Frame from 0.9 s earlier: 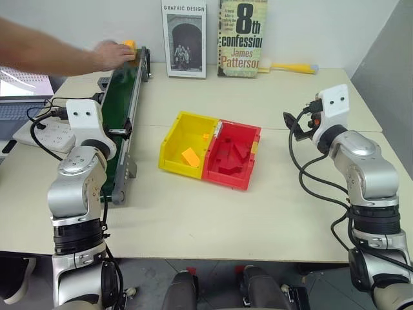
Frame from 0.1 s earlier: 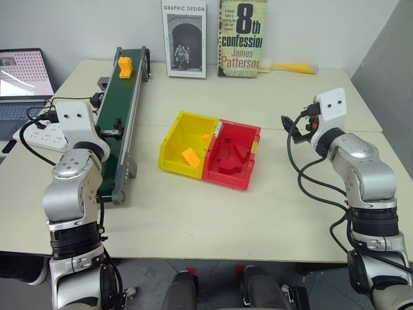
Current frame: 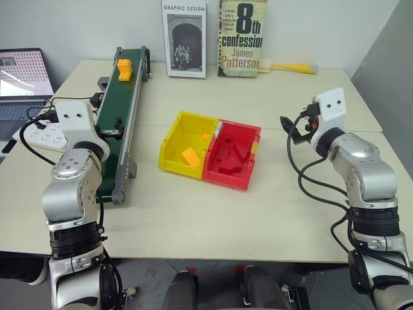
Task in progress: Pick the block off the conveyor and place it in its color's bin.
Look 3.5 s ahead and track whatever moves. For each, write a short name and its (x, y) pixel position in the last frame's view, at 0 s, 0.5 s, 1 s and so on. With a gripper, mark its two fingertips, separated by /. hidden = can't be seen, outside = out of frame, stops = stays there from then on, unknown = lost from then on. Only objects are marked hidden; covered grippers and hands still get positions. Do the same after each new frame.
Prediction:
yellow-orange toy block: (125, 70) (122, 84) (120, 97) (115, 115) (110, 133) (132, 126) (175, 133) (193, 141)
left gripper: (119, 119)/(85, 120) (117, 119)/(83, 120) (115, 118)/(82, 119) (118, 122)/(86, 123) (117, 127)/(96, 129) (144, 116)/(125, 115) (190, 124)/(172, 116) (206, 130)/(187, 117)
right gripper: (280, 117)/(311, 105) (259, 128)/(280, 108) (238, 140)/(249, 110) (232, 145)/(240, 113) (233, 145)/(240, 114) (245, 144)/(253, 110) (255, 151)/(264, 115) (259, 156)/(270, 120)

